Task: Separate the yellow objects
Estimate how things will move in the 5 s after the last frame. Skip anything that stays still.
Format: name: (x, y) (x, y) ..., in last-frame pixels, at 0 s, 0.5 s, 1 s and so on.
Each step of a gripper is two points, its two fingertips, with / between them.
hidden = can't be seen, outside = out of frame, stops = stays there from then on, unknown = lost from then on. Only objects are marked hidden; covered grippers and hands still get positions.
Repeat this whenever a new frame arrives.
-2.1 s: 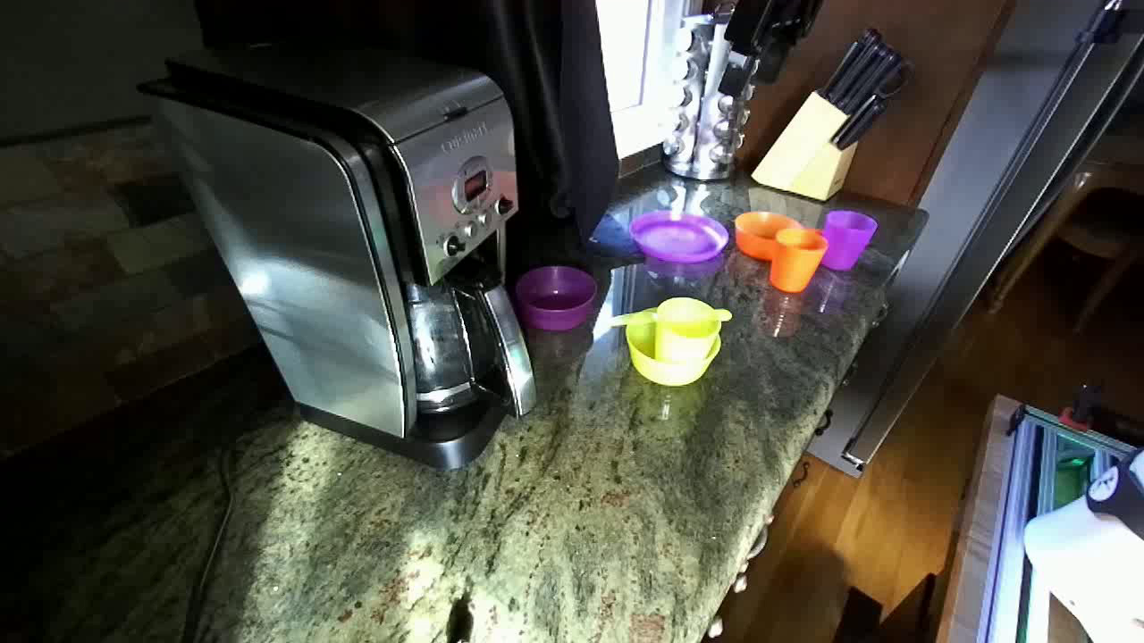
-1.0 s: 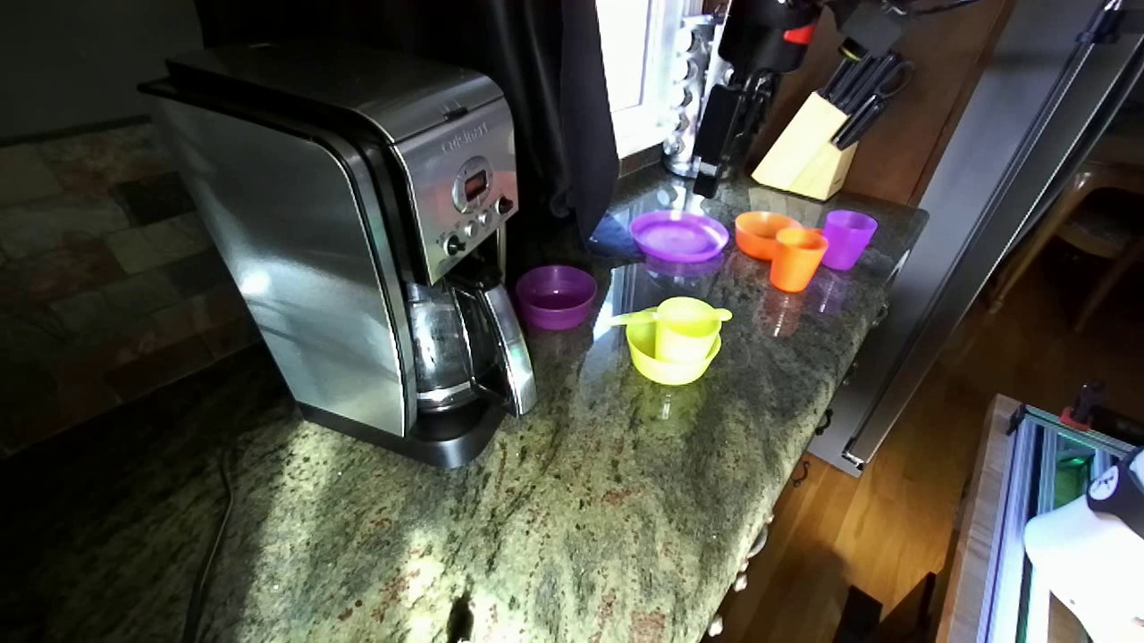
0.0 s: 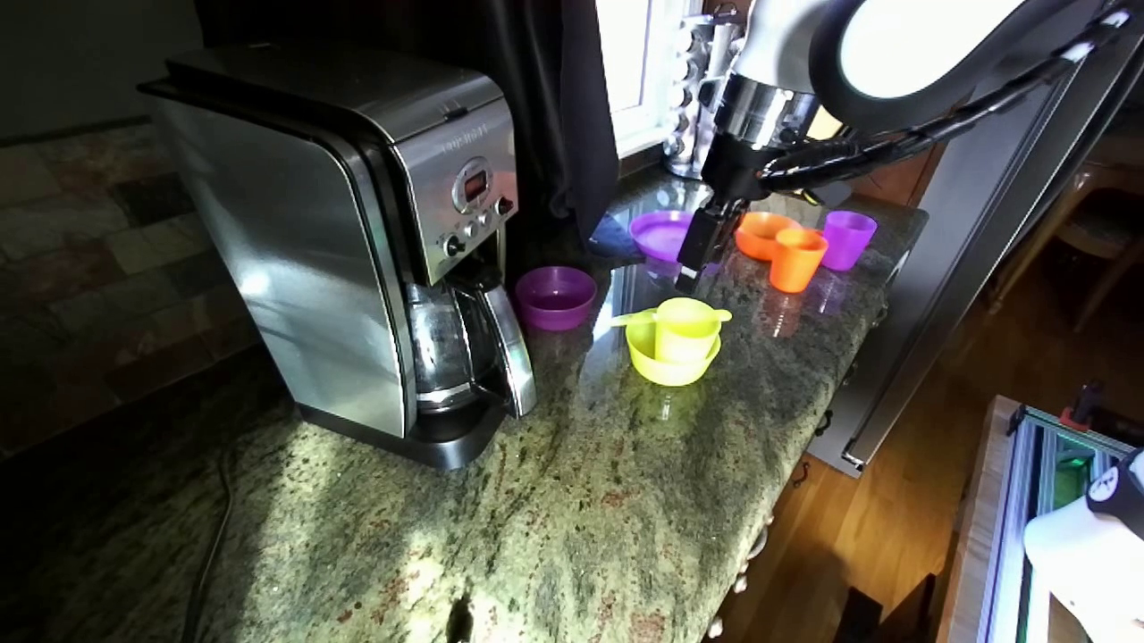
yellow plastic cup: (685, 332) (685, 332) (685, 332) (685, 332) (686, 334) (692, 327) (697, 319) (704, 313) (712, 331) (700, 363) (692, 364)
gripper: (709, 261)/(685, 290) (720, 263)/(698, 291) (718, 282)/(699, 307) (710, 305)/(698, 323) (699, 316)/(698, 318) (695, 315)/(694, 316) (699, 300)/(698, 302) (714, 286)/(713, 288) (725, 300)/(724, 302) (706, 336)/(705, 338) (689, 355)/(689, 357)

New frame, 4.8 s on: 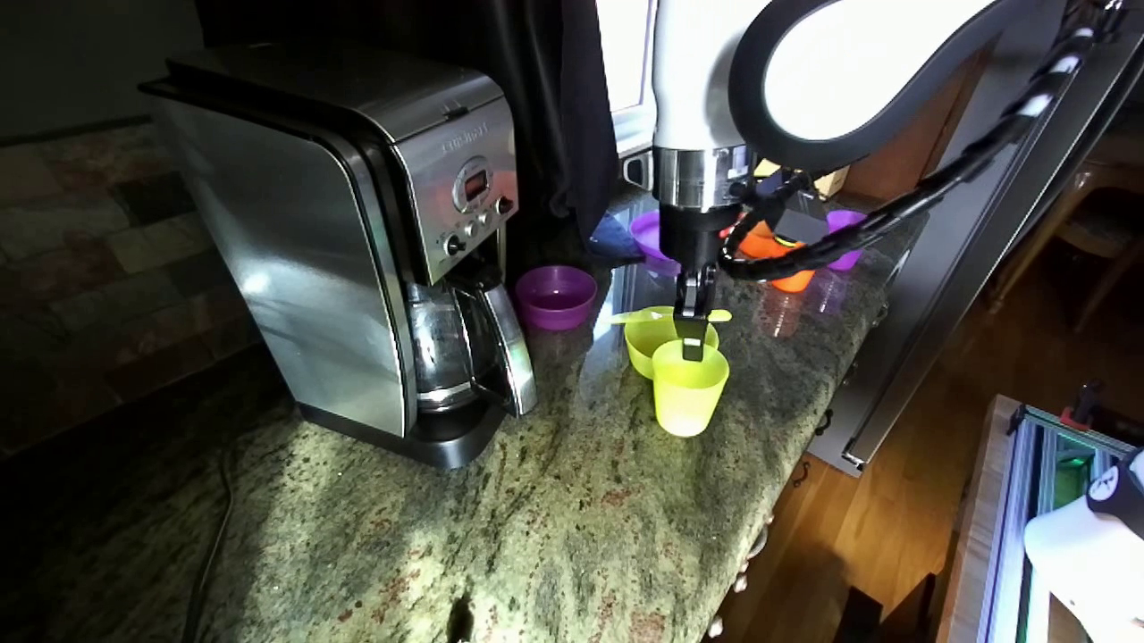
yellow plastic cup: (688, 386) (699, 331) (711, 274) (734, 221) (742, 232) (743, 264) (739, 283) stops
gripper: (694, 354)/(693, 356) (699, 339)/(699, 341) (723, 242)/(722, 243) (757, 195)/(756, 196) (762, 212)/(760, 213) (763, 251)/(761, 251) (758, 264)/(755, 265) (757, 251)/(736, 260) (753, 222)/(721, 240) (725, 222)/(710, 252) (702, 255)/(709, 291)

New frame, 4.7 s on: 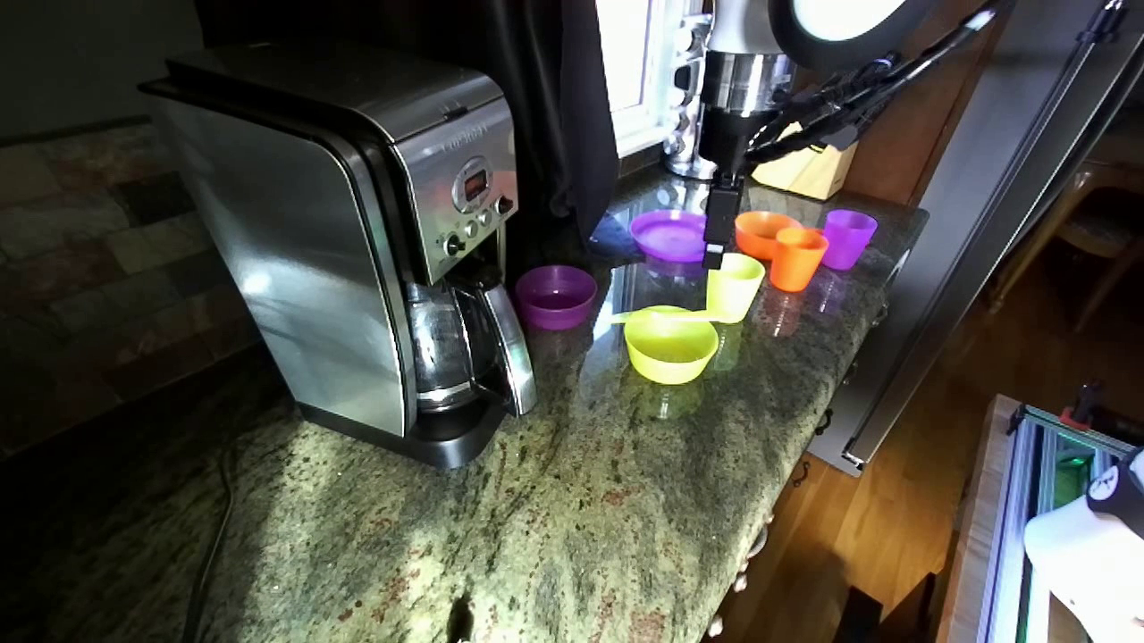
yellow plastic knife: (669, 318) (669, 318) (669, 318) (667, 319) (662, 321) (658, 323) (654, 315) (662, 281) (686, 237) (718, 212) (725, 226)
gripper: (718, 234)/(712, 267) (697, 261)/(707, 298) (695, 266)/(706, 303) (688, 292)/(699, 328) (671, 314)/(680, 343) (661, 333)/(664, 345) (656, 332)/(656, 335) (658, 295)/(658, 298) (688, 245)/(687, 248) (720, 222)/(719, 225) (723, 238)/(722, 241)

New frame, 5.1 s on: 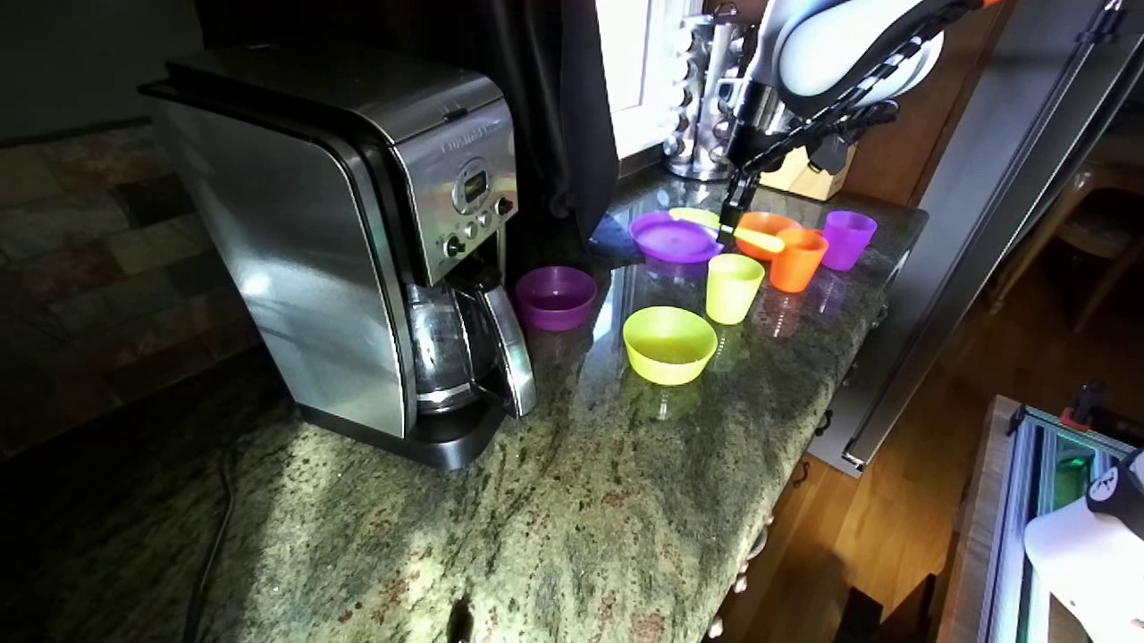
yellow plastic cup: (733, 288) (733, 288) (733, 288) (732, 290) (731, 294) (731, 298) (733, 303) (741, 307) stops
yellow plastic knife: (726, 229) (727, 243) (727, 257) (725, 258) (720, 260) (707, 268) (698, 273) (702, 270) (721, 274) (720, 301) (719, 311)
gripper: (724, 240)/(723, 242) (728, 256)/(727, 258) (724, 268)/(723, 270) (726, 268)/(726, 270) (717, 273)/(717, 275) (695, 290)/(695, 291) (699, 285)/(699, 287) (700, 282)/(699, 284) (721, 285)/(721, 287) (723, 286)/(724, 297) (718, 271)/(718, 292)

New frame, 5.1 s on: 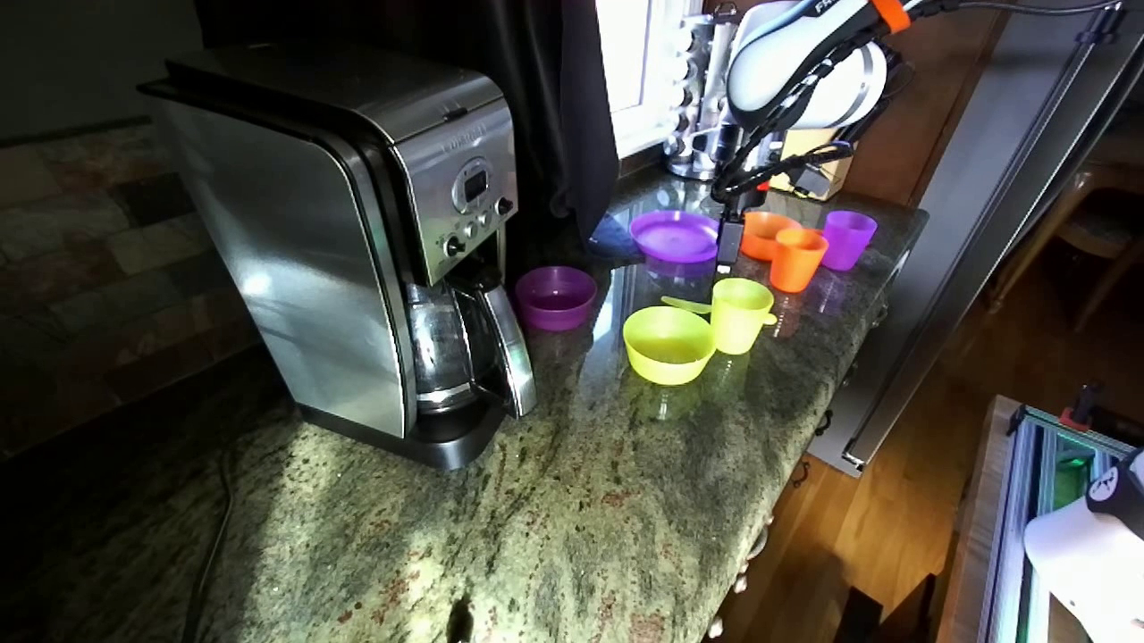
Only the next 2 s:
gripper: (722, 265)/(721, 286) (740, 236)/(734, 254) (760, 204)/(741, 216) (741, 229)/(709, 248) (736, 243)/(700, 267)

